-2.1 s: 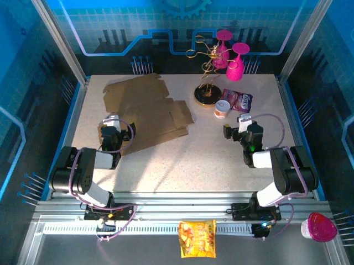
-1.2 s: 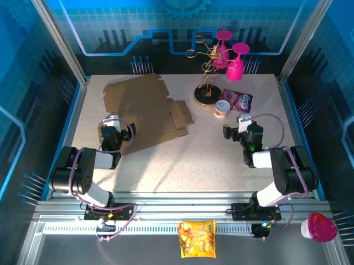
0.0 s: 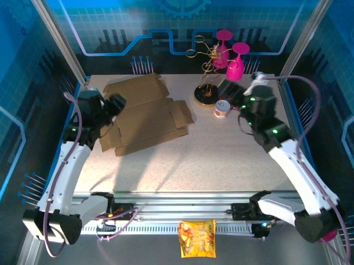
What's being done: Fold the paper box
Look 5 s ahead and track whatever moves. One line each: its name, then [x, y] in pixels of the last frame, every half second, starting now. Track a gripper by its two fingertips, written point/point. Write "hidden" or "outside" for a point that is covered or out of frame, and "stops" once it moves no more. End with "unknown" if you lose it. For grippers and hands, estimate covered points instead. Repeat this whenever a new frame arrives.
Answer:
brown cardboard box: [143, 115] [143, 115] [142, 115] [140, 116] [140, 115] [142, 113] [144, 110] [148, 107] [151, 103] [154, 100] [157, 97]
robot's left gripper: [116, 109]/[122, 100] [130, 150]/[133, 142] [132, 144]/[134, 137] [131, 146]/[134, 138] [130, 144]/[133, 137] [131, 153]/[134, 141] [130, 151]/[130, 139] [132, 133]/[132, 132] [133, 118]/[133, 118] stops
robot's right gripper: [225, 82]/[240, 89] [188, 126]/[193, 132] [184, 117]/[186, 123] [184, 117]/[186, 123] [185, 118]/[185, 119] [187, 114]/[187, 114] [190, 115]/[190, 115] [195, 108]/[195, 116] [180, 116]/[182, 129] [164, 110]/[165, 118] [162, 110]/[162, 111]

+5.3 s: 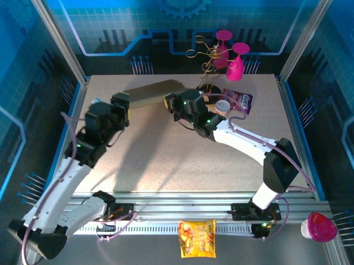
brown cardboard box: [159, 95] [167, 98] [175, 120] [175, 121] [178, 124] [185, 125] [187, 127] [189, 128] [191, 124] [193, 122] [192, 125]
robot's left gripper: [128, 109]/[128, 97] [86, 96]/[93, 83] [95, 83]/[102, 72] [125, 89]/[130, 79] [134, 97]/[140, 89] [143, 102]/[150, 93] [137, 94]/[145, 85] [147, 100]/[154, 92] [154, 104]/[162, 96] [155, 105]/[161, 96] [158, 111]/[163, 102]
robot's right gripper: [165, 98]/[165, 99] [177, 73]/[177, 73] [179, 82]/[179, 83] [179, 89]/[179, 89] [182, 92]/[182, 92] [186, 92]/[186, 92] [196, 93]/[196, 93] stops

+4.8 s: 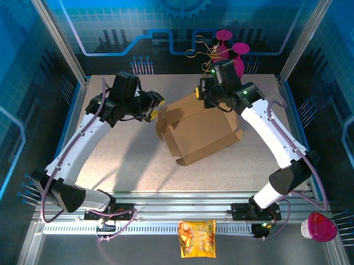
brown cardboard box: [196, 124] [186, 127] [184, 130] [184, 131] [184, 132] [180, 136] [177, 140] [180, 142] [181, 142] [182, 141] [183, 138]
robot's left gripper: [158, 112]/[164, 103] [162, 109]/[165, 100] [156, 105]/[159, 96] [139, 99]/[142, 87] [151, 112]/[155, 102] [152, 109]/[152, 109] [142, 117]/[148, 108] [130, 135]/[133, 130] [147, 155]/[153, 148] [145, 152]/[152, 146] [150, 140]/[154, 138]
robot's right gripper: [197, 92]/[197, 92] [195, 94]/[195, 94] [193, 96]/[193, 96] [193, 96]/[193, 97] [191, 97]/[191, 98] [187, 103]/[187, 103] [179, 107]/[179, 108] [179, 108]/[179, 108] [179, 107]/[179, 107] [179, 106]/[179, 106] [181, 101]/[181, 102]

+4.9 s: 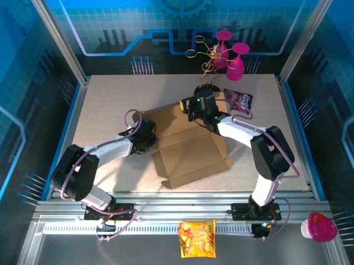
brown cardboard box: [183, 139] [182, 136] [180, 133] [179, 132] [180, 136] [179, 135] [173, 131] [170, 130] [170, 131] [173, 131] [175, 130]
robot's left gripper: [150, 142]/[153, 139] [153, 138]/[159, 133] [149, 128]/[158, 122] [115, 126]/[121, 117] [128, 124]/[135, 119] [136, 124]/[136, 124] [125, 113]/[125, 113] [109, 118]/[118, 111] [116, 129]/[121, 126] [122, 130]/[130, 128] [131, 131]/[139, 131]
robot's right gripper: [181, 103]/[181, 103] [181, 98]/[181, 98] [181, 97]/[181, 98] [181, 103]/[181, 104] [181, 105]/[181, 105] [180, 103]/[180, 103] [170, 99]/[170, 100] [168, 103]/[168, 103] [170, 106]/[170, 107] [172, 105]/[172, 105] [171, 104]/[171, 104]

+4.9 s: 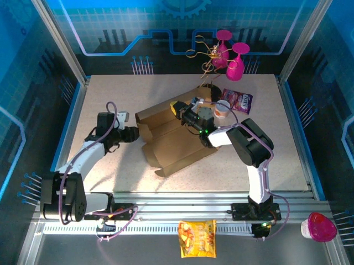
robot's left gripper: [130, 132]/[138, 132] [134, 130]/[142, 131] [139, 129]/[147, 131] [138, 125]/[148, 126] [140, 121]/[144, 121] [142, 124]/[148, 123] [143, 121]/[143, 121] [138, 122]/[139, 122] [135, 116]/[135, 116] stops
robot's right gripper: [171, 104]/[171, 104] [171, 103]/[171, 104] [170, 103]/[170, 103] [170, 103]/[170, 103] [171, 100]/[171, 101] [171, 100]/[171, 100] [172, 99]/[172, 100] [171, 99]/[171, 103] [201, 85]/[204, 94] [204, 89]/[209, 97] [194, 97]/[200, 104]

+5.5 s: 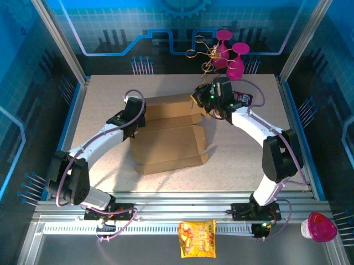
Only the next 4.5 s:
brown cardboard box: [169, 132] [169, 125] [169, 124] [170, 123] [169, 122] [168, 121] [167, 120] [169, 119] stops
robot's left gripper: [134, 116]/[135, 116] [131, 109]/[132, 109] [131, 107]/[132, 107] [131, 106]/[132, 106] [131, 107]/[132, 106] [130, 107]/[131, 107] [128, 105]/[129, 105] [130, 100]/[131, 100] [134, 100]/[135, 100] [134, 99]/[135, 99]
robot's right gripper: [193, 96]/[193, 97] [206, 92]/[210, 98] [202, 109]/[209, 115] [195, 106]/[201, 110] [189, 108]/[195, 112] [184, 109]/[190, 112] [198, 90]/[206, 94] [223, 91]/[226, 91] [214, 100]/[218, 96] [203, 97]/[206, 92]

